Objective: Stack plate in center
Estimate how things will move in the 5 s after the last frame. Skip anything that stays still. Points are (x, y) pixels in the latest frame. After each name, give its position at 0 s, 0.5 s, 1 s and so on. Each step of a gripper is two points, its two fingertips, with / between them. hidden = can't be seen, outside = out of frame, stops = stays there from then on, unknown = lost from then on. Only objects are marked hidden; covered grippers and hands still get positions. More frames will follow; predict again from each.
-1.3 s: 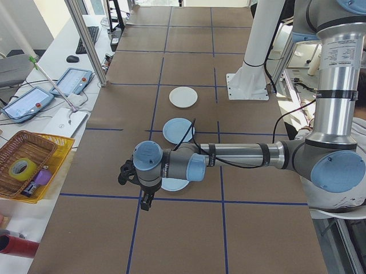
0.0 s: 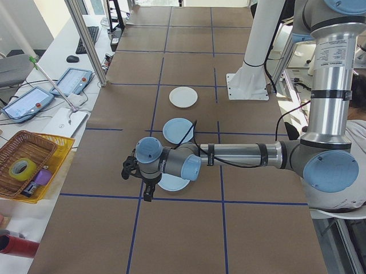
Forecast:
light blue plate: (173, 175) (173, 175) (173, 175) (173, 175) (173, 175) (173, 170) (172, 160) (170, 149) (172, 140) (176, 132) (178, 129)
gripper: (146, 200)/(150, 200) (153, 201)/(156, 202) (159, 202)/(163, 203) (165, 203)/(168, 203) (166, 200)/(170, 201) (166, 195)/(170, 195) (165, 185)/(169, 185) (164, 174)/(168, 175) (166, 164)/(169, 164) (172, 153)/(175, 153) (175, 140)/(178, 140)

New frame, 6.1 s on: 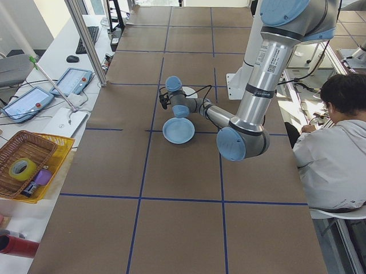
white plate: (183, 97) (183, 97) (183, 97) (183, 96) (182, 100) (181, 111) (179, 122) (179, 126) stops
gripper: (177, 111)/(180, 111) (179, 112)/(182, 112) (181, 112)/(183, 112) (181, 110)/(183, 110) (180, 116)/(182, 116) (178, 129)/(180, 129) (176, 141)/(179, 141) (174, 147)/(177, 147) (173, 150)/(176, 151) (165, 172)/(168, 172) (158, 190)/(162, 191)

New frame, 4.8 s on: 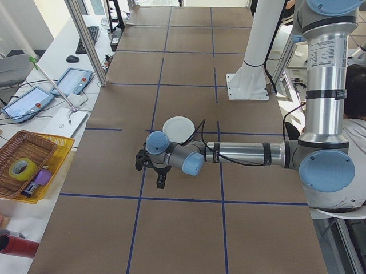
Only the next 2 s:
gripper: (158, 187)/(162, 188) (157, 197)/(162, 198) (157, 206)/(161, 207) stops

